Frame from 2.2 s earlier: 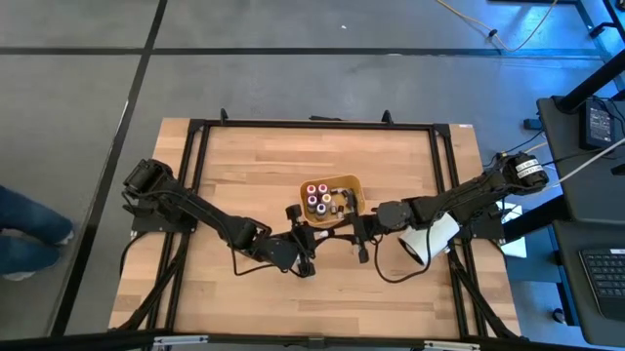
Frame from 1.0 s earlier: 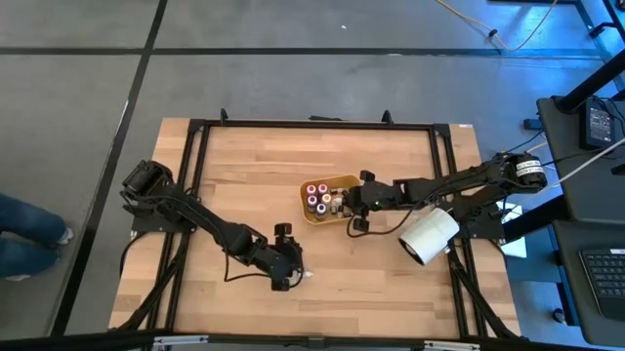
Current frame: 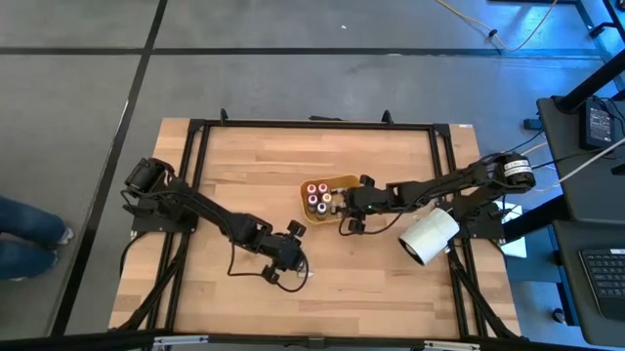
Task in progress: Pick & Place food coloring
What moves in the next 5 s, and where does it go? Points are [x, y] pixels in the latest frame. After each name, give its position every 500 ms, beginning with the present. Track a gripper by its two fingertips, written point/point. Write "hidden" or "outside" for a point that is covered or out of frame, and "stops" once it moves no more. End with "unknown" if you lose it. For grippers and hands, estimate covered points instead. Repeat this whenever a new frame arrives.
robot's left gripper: [303, 255]/[299, 262] [304, 255]/[299, 261] [304, 261]/[297, 267] [300, 263]/[295, 269] [294, 264]/[292, 268] [299, 260]/[298, 264] [310, 256]/[310, 260] [328, 235]/[328, 241] stops
robot's right gripper: [343, 209]/[345, 202] [342, 209]/[344, 202] [342, 210]/[344, 203] [342, 211]/[344, 203] [340, 207]/[341, 199] [323, 234]/[321, 225] [327, 259]/[319, 240] [323, 244]/[320, 224] [320, 251]/[316, 229] [318, 247]/[316, 236] [318, 246]/[317, 238]

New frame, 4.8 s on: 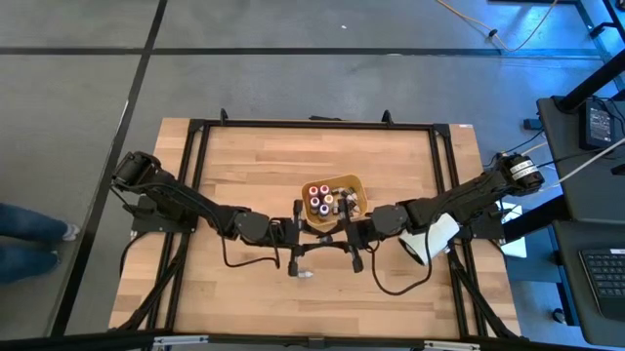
small dark food coloring bottle: [326, 239] [326, 239] [327, 239] [338, 210] [345, 193] [347, 194] [346, 195] [343, 197] stops
small pale food coloring bottle: [305, 275] [305, 275] [305, 275] [305, 275] [305, 275] [305, 275] [305, 275] [305, 275] [305, 274] [305, 272] [309, 260]
robot's left gripper: [331, 236]/[331, 243] [331, 235]/[331, 243] [323, 231]/[324, 245] [307, 234]/[309, 247] [310, 247]/[310, 259] [308, 260]/[306, 273] [308, 258]/[306, 274] [311, 262]/[308, 280] [307, 265]/[306, 280] [306, 268]/[305, 276] [311, 255]/[311, 260]
robot's right gripper: [318, 245]/[317, 240] [318, 244]/[317, 240] [320, 242]/[319, 237] [347, 207]/[347, 202] [352, 203]/[352, 199] [351, 204]/[352, 199] [351, 205]/[351, 199] [348, 204]/[348, 197] [346, 203]/[347, 197] [345, 203]/[346, 196] [333, 213]/[333, 206]

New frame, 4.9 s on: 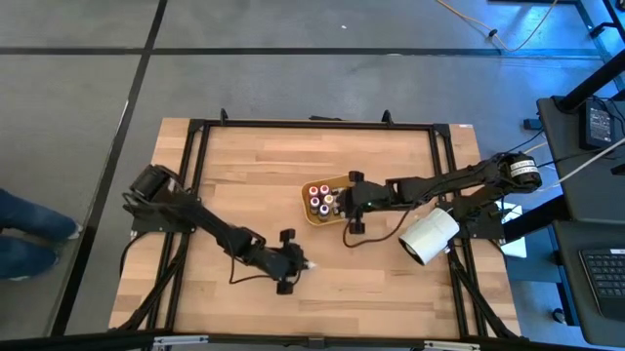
small pale food coloring bottle: [308, 265] [315, 239] [317, 238] [319, 238] [321, 237] [329, 224] [340, 200] stops
robot's left gripper: [308, 264]/[308, 268] [315, 237]/[316, 242] [322, 236]/[323, 241] [325, 235]/[326, 241] [324, 234]/[325, 241] [316, 238]/[317, 253] [305, 244]/[306, 258] [304, 250]/[304, 263] [305, 247]/[302, 262] [277, 213]/[274, 226] [261, 195]/[259, 207]
robot's right gripper: [336, 207]/[336, 200] [325, 235]/[321, 221] [327, 244]/[321, 228] [326, 240]/[323, 234] [325, 238]/[324, 234] [333, 230]/[332, 226] [350, 202]/[350, 198] [350, 205]/[350, 200] [350, 206]/[350, 198] [353, 185]/[355, 176] [375, 182]/[378, 173]

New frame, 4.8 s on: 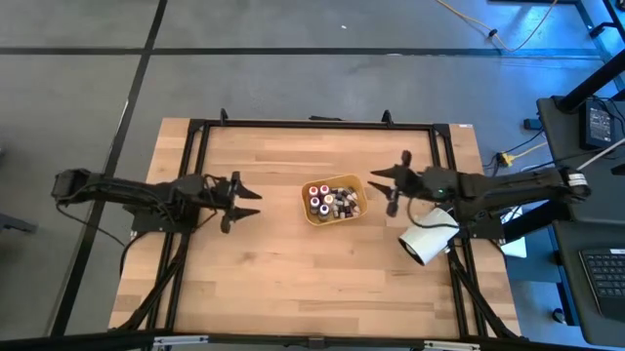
robot's left gripper: [263, 200]/[261, 213] [257, 195]/[254, 207] [247, 192]/[244, 205] [249, 186]/[248, 197] stops
robot's right gripper: [367, 182]/[369, 173] [384, 182]/[387, 174] [399, 185]/[401, 177] [392, 195]/[392, 187] stops

